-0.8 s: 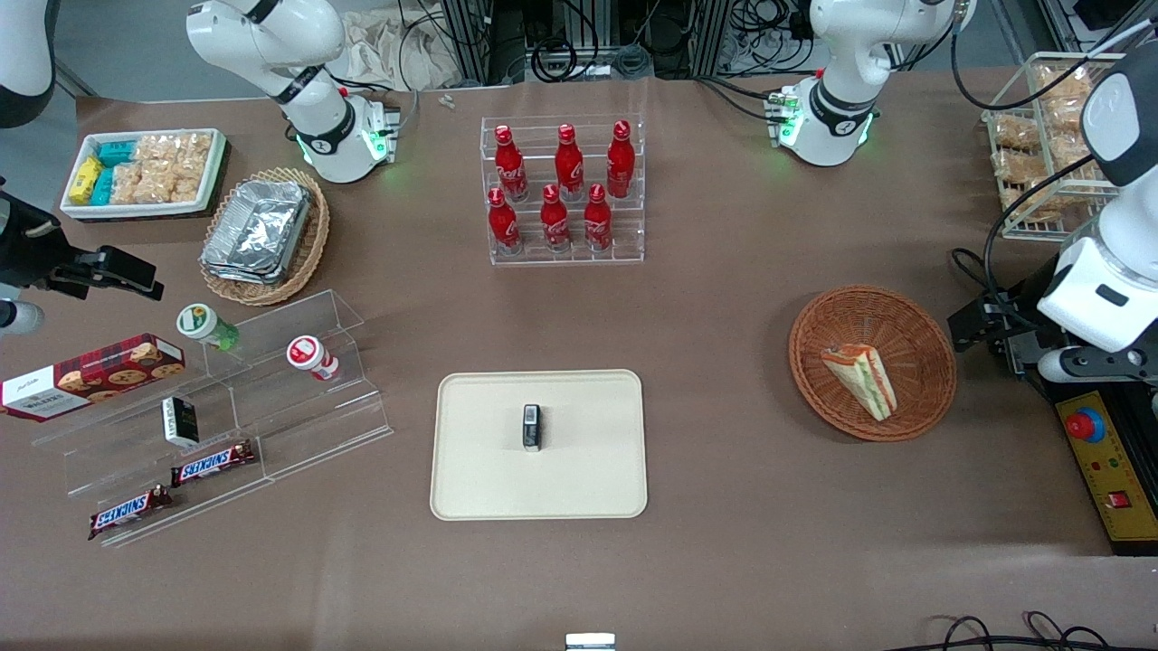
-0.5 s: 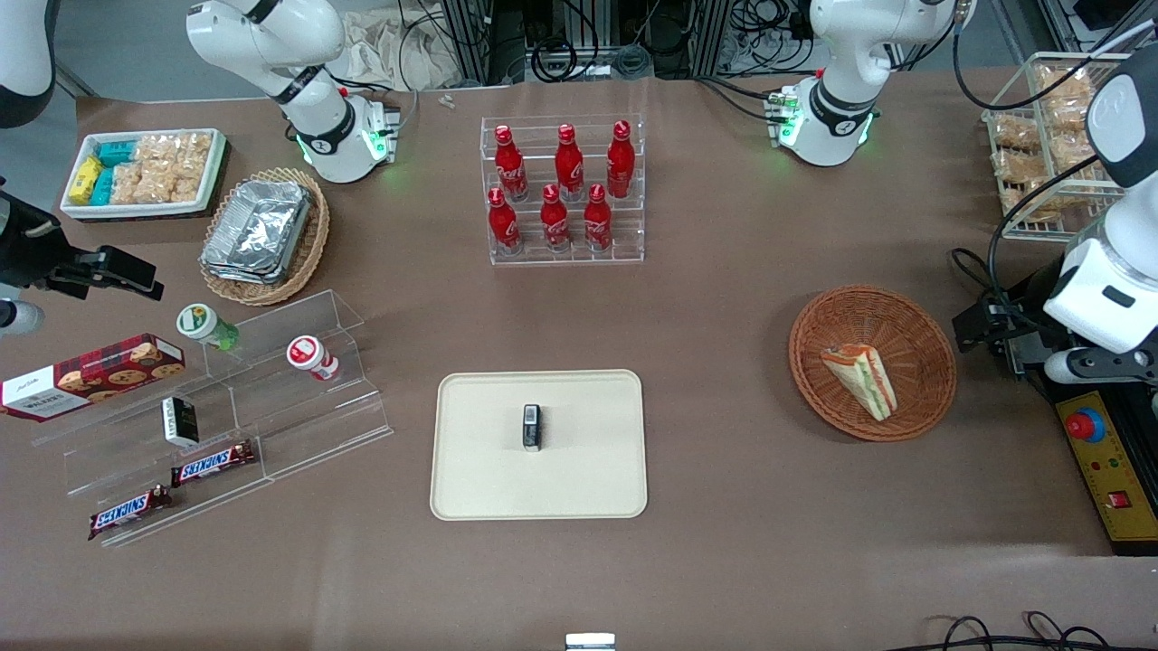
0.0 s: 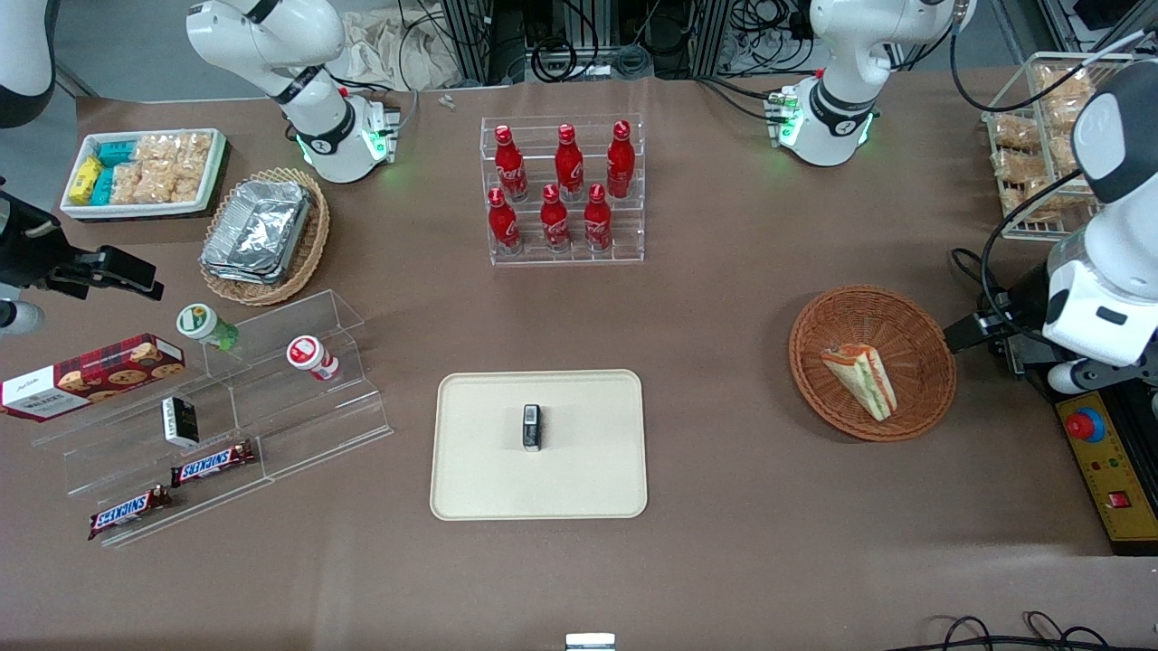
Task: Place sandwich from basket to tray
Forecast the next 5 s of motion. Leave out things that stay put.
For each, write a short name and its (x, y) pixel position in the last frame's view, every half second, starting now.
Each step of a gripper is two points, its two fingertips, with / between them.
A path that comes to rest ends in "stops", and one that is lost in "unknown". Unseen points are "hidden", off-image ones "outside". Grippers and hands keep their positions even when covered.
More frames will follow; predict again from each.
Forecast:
wrapped triangular sandwich: (863, 378) (863, 378) (863, 378) (863, 378) (863, 378) (863, 378) (863, 378) (870, 378) (929, 353) (863, 366) (739, 397)
gripper: (950, 350)/(1016, 329) (913, 380)/(960, 348) (880, 385)/(916, 350) (851, 379)/(884, 345) (850, 375)/(882, 341) (845, 383)/(877, 350) (846, 379)/(865, 361) (853, 376)/(863, 366) (916, 345)/(925, 339) (914, 327)/(927, 323) (740, 369)/(752, 367)

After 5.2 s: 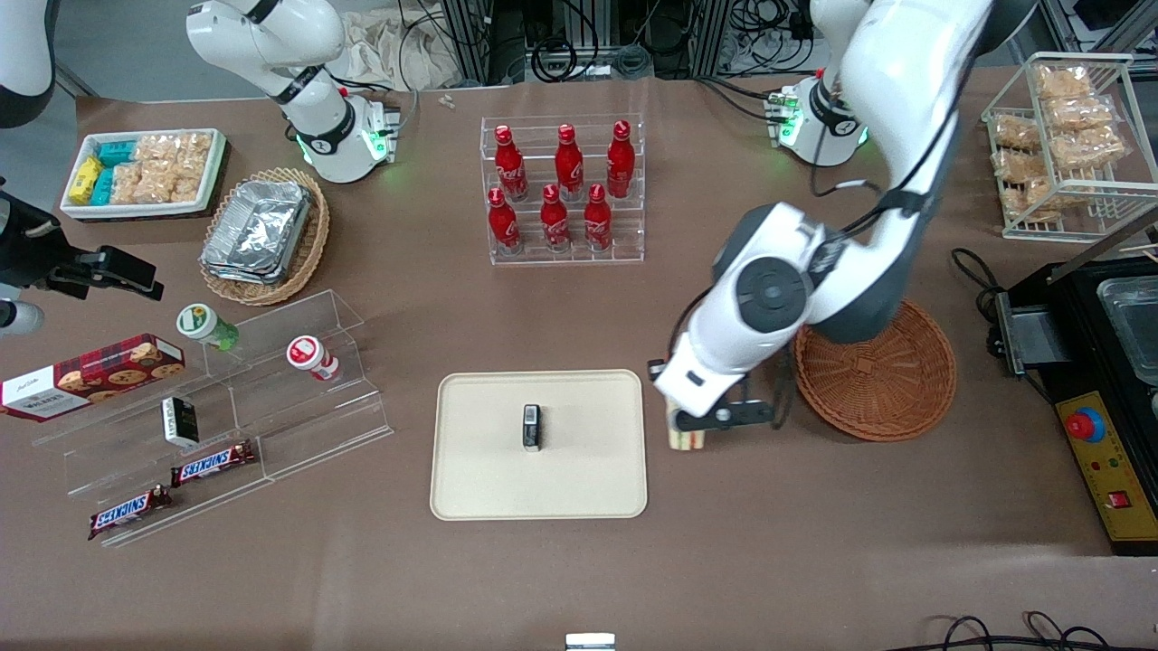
wrapped triangular sandwich: (686, 411) (639, 417) (624, 425) stops
gripper: (675, 383)/(686, 382) (624, 393)/(633, 393) (616, 407)/(625, 407) (610, 414)/(631, 414) (596, 415)/(645, 414) (600, 426)/(652, 425) (680, 409)/(740, 401) (805, 345)/(870, 339) (878, 294)/(947, 287) (942, 301)/(1010, 288) (939, 303)/(1006, 291)

